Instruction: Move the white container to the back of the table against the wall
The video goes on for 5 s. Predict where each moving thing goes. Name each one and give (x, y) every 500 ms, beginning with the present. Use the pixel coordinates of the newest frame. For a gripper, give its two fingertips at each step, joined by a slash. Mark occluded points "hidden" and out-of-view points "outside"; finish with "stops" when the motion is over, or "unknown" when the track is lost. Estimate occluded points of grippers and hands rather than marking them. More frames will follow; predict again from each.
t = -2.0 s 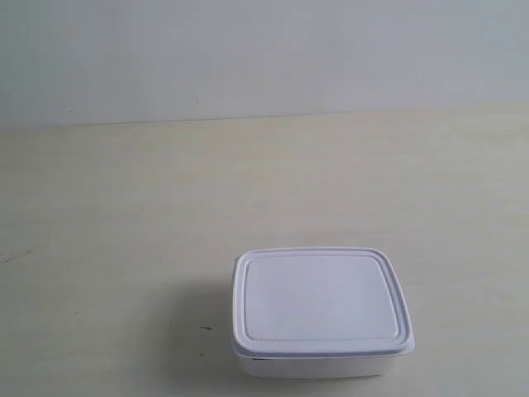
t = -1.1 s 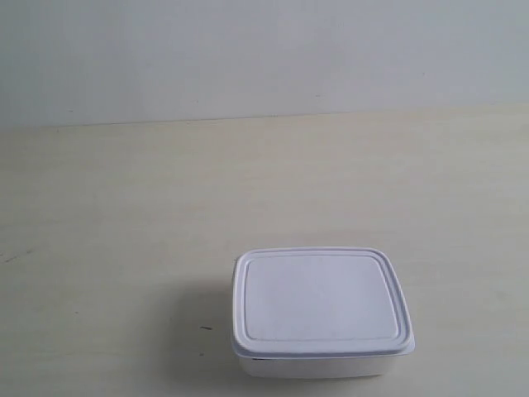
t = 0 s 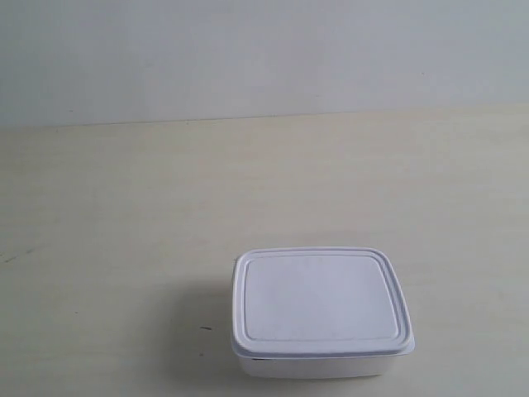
robot's left gripper: outside outside outside outside (60, 181)/(60, 181) (201, 337)/(201, 337) (220, 392)/(221, 392) outside outside outside outside
robot's right gripper: outside outside outside outside (443, 79)/(444, 80) (347, 162)/(348, 162) (277, 292)/(278, 290) (286, 339)/(287, 338) (326, 359)/(327, 358) (344, 384)/(346, 384) (358, 366)/(359, 366)

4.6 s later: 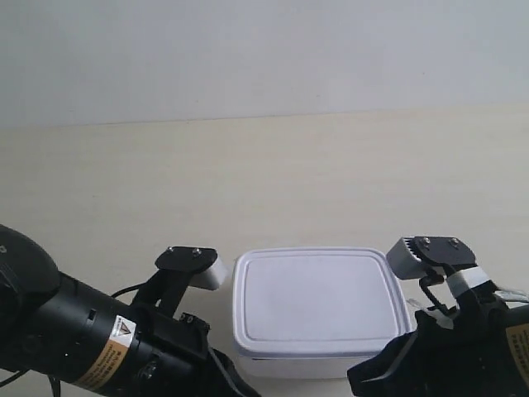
white lidded container: (321, 311) (321, 308) (321, 304) (321, 301) (322, 279) (320, 259) (317, 240) (313, 220) (310, 201) (311, 184) (312, 170)
robot's left gripper: outside (279, 394)/(279, 394) (272, 378)/(272, 378) (284, 366)/(284, 366) (293, 336)/(294, 336) (300, 317)/(301, 317) (289, 290)/(290, 290) (278, 249)/(279, 249) (271, 237)/(272, 237) (285, 209)/(285, 209) (283, 204)/(283, 204)
robot's right gripper: (346, 383)/(348, 383) (358, 365)/(360, 364) (373, 378)/(374, 377) (379, 365)/(381, 364) (368, 337)/(369, 337) (354, 312)/(356, 311) (345, 286)/(347, 286) (336, 261)/(337, 261) (332, 236)/(334, 235) (324, 211)/(326, 210) (335, 192)/(337, 192)

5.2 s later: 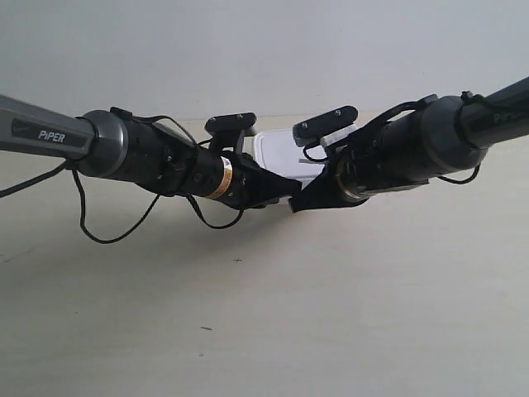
white lidded container: (311, 165) (309, 156) (306, 149) (302, 142) (300, 137) (298, 133) (297, 127) (295, 122) stops
robot's left gripper: (281, 199)/(281, 199) (292, 188)/(292, 188) (279, 180)/(279, 180) (278, 167)/(278, 167) (262, 177)/(263, 177) (215, 211)/(216, 211) (120, 300)/(121, 300) (64, 390)/(64, 391) (53, 394)/(53, 395) (51, 384)/(51, 384) (30, 322)/(30, 323)
robot's right gripper: (331, 192)/(333, 191) (328, 182)/(329, 182) (328, 175)/(330, 175) (313, 167)/(314, 166) (294, 158)/(296, 157) (286, 154)/(287, 153) (289, 143)/(290, 142) (288, 130)/(289, 130) (293, 130)/(294, 129) (297, 149)/(298, 148) (301, 137)/(302, 136)

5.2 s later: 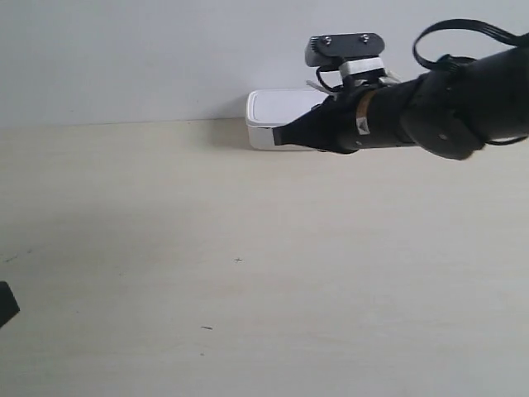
robot's left gripper: (12, 295)/(13, 296) outside outside outside outside outside outside outside outside stops
robot's right gripper: (302, 132)/(303, 132) (349, 162)/(351, 162) (478, 194)/(480, 194) outside outside outside outside outside outside stops

